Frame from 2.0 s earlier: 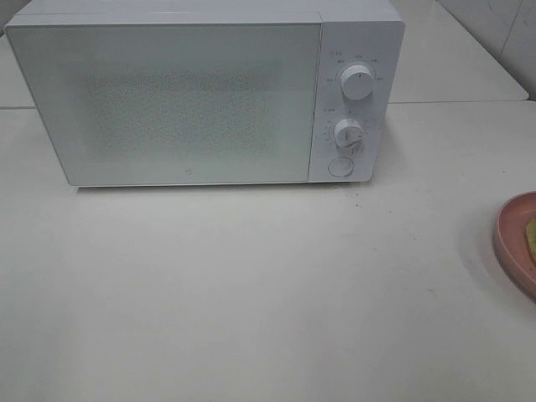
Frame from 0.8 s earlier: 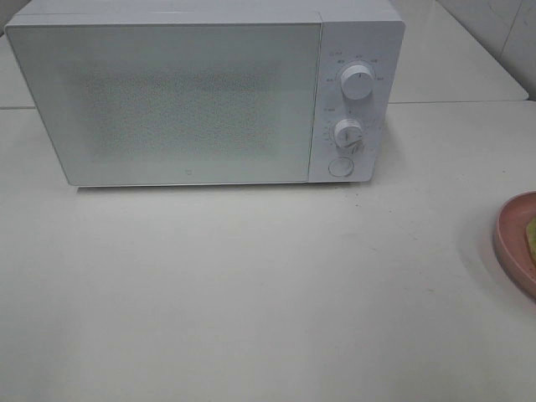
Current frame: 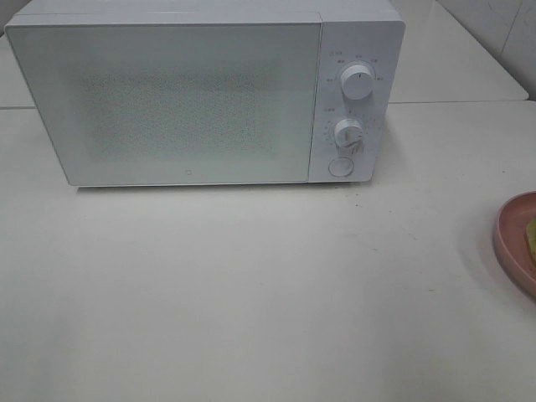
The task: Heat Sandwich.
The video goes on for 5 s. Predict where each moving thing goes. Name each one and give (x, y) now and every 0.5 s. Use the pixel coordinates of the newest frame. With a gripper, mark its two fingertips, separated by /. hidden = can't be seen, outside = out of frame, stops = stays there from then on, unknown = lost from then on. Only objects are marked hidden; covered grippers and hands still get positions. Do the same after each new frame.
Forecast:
black robot gripper: outside outside (496, 107)/(501, 100) (447, 147)/(454, 138) (397, 180)/(405, 173) (374, 194)/(382, 190) (376, 189)/(382, 185) (384, 196)/(388, 189) (393, 216)/(394, 208) (385, 217)/(386, 209) (358, 202)/(359, 195)

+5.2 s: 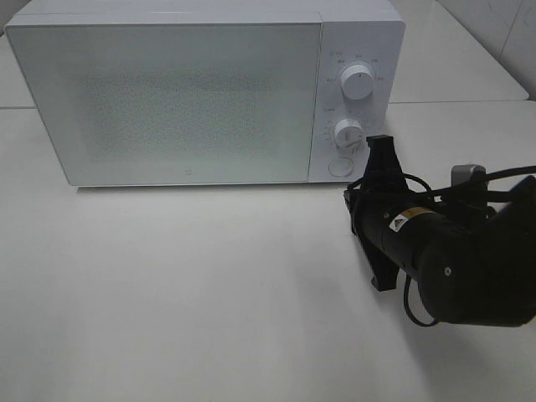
white microwave door: (176, 104) (176, 104) (176, 104) (176, 104) (176, 107) (162, 134) (119, 177) (95, 191) stops
black robot gripper: (348, 196)/(348, 189) (341, 176)/(342, 170) (338, 171)/(339, 165) (336, 167)/(337, 161) (335, 167)/(336, 161) (334, 168)/(335, 162) (333, 168)/(334, 162) (332, 170)/(333, 163) (331, 186)/(333, 179) (329, 210)/(334, 204) (351, 248)/(358, 243)

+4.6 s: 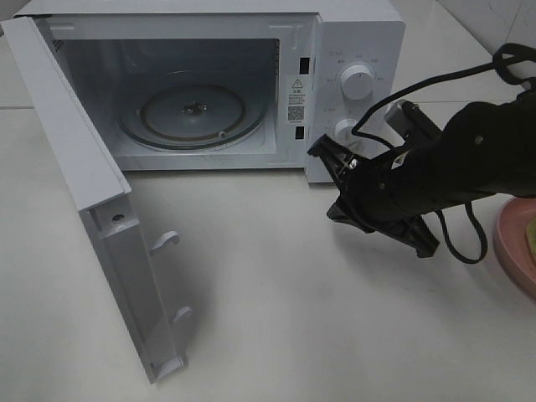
black robot gripper: (329, 215)/(334, 209) (356, 256)/(363, 252) (405, 271)/(420, 264) (450, 265)/(498, 243) (475, 260)/(533, 233) (477, 259)/(534, 235) (473, 268)/(534, 245) (471, 281)/(534, 258) (481, 281)/(533, 265) (504, 270)/(516, 263) (506, 273)/(518, 265)

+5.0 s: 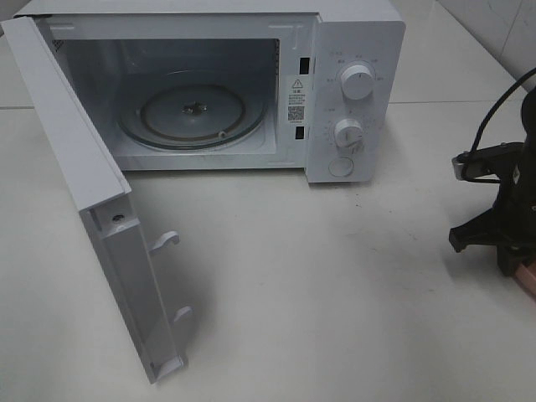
pink plate with sandwich: (534, 248) (534, 247) (534, 234) (534, 232) hidden (524, 233) (494, 223) (441, 214) (394, 201) (351, 192) (317, 200)
black robot gripper: (506, 273)/(518, 265) (510, 277)/(521, 269) (512, 268)/(523, 260) (517, 276)/(528, 266) (515, 272)/(527, 263) (502, 266)/(509, 255) (483, 258)/(488, 246) (449, 252)/(454, 238) (414, 239)/(418, 225) (380, 228)/(384, 214) (353, 235)/(357, 221)

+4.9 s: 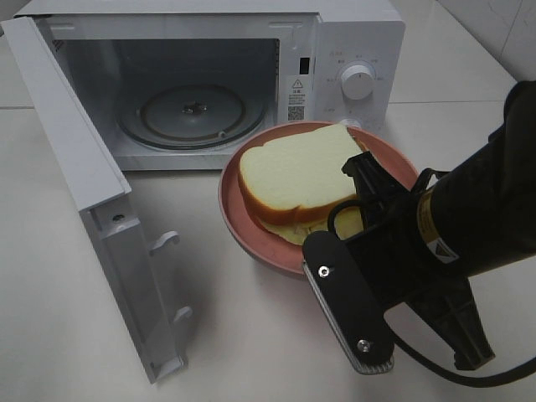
pink plate with sandwich: (319, 199) (307, 202) (295, 204) (278, 202) (245, 181) (217, 160) (199, 140) (191, 128) (192, 122) (184, 109) (188, 112)
black robot gripper: (355, 235)/(359, 221) (346, 236)/(350, 222) (337, 237)/(341, 223) (322, 233)/(326, 220) (285, 212)/(289, 200) (251, 188)/(255, 178) (228, 168)/(232, 158) (214, 155)/(218, 145) (208, 147)/(211, 138) (197, 135)/(200, 126) (201, 137)/(204, 129)

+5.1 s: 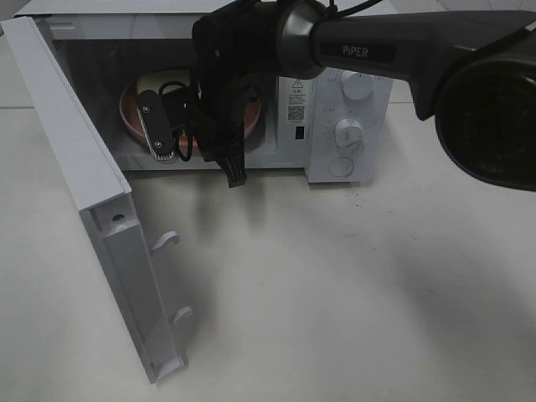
black robot gripper: (203, 138)/(206, 130) (201, 144)/(204, 128) (200, 152)/(202, 119) (210, 161)/(213, 119) (232, 176)/(234, 125) (256, 188)/(260, 133) (295, 212)/(301, 154) (345, 238)/(354, 178) (426, 276)/(442, 213) outside outside

